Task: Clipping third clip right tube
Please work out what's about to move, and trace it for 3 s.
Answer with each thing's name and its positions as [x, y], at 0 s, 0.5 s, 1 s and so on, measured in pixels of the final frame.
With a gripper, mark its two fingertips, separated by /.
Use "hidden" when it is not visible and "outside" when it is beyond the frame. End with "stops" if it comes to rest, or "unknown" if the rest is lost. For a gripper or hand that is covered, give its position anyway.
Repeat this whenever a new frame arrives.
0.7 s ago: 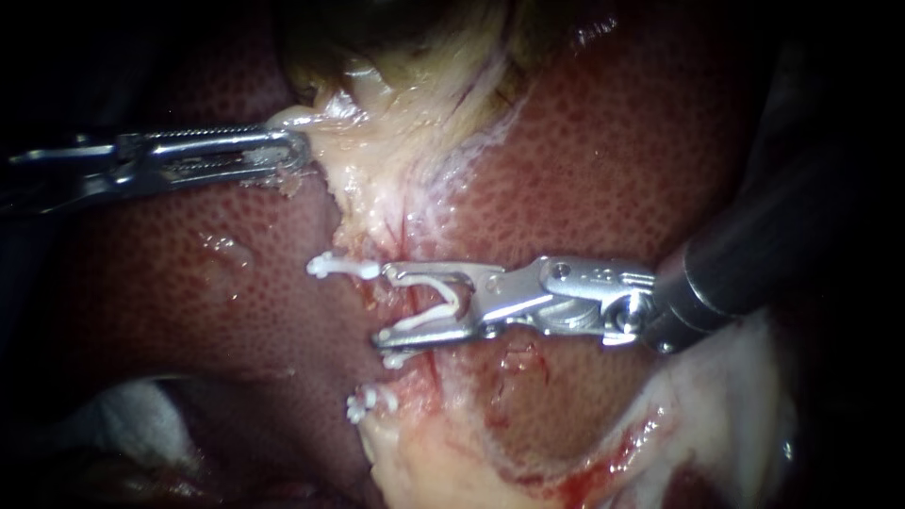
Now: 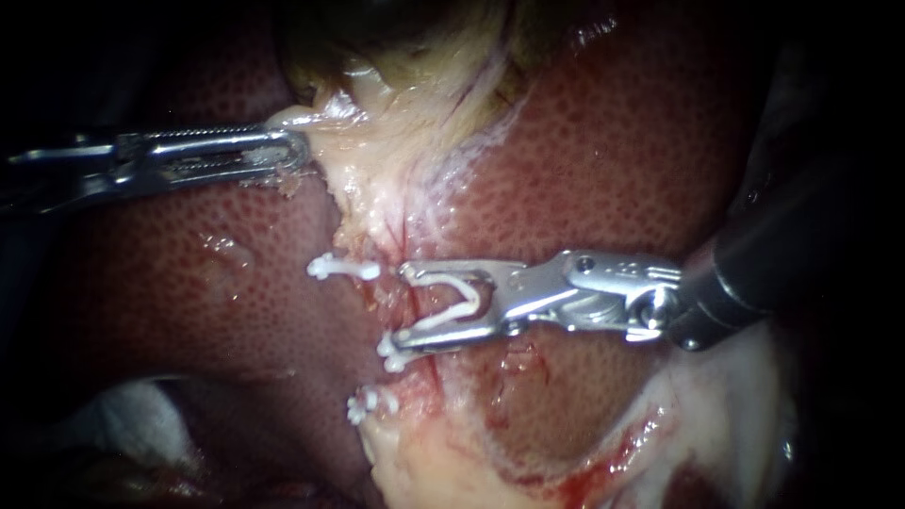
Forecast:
white surgical clip: [447, 297] [479, 284] [469, 289] [449, 298] [430, 308] [415, 320] [400, 316]
right gripper: [403, 270]/[394, 341] [435, 252]/[430, 322] [425, 258]/[420, 327] [406, 270]/[400, 338] [386, 282]/[379, 348] [366, 299]/[368, 361] [348, 300]/[352, 354]

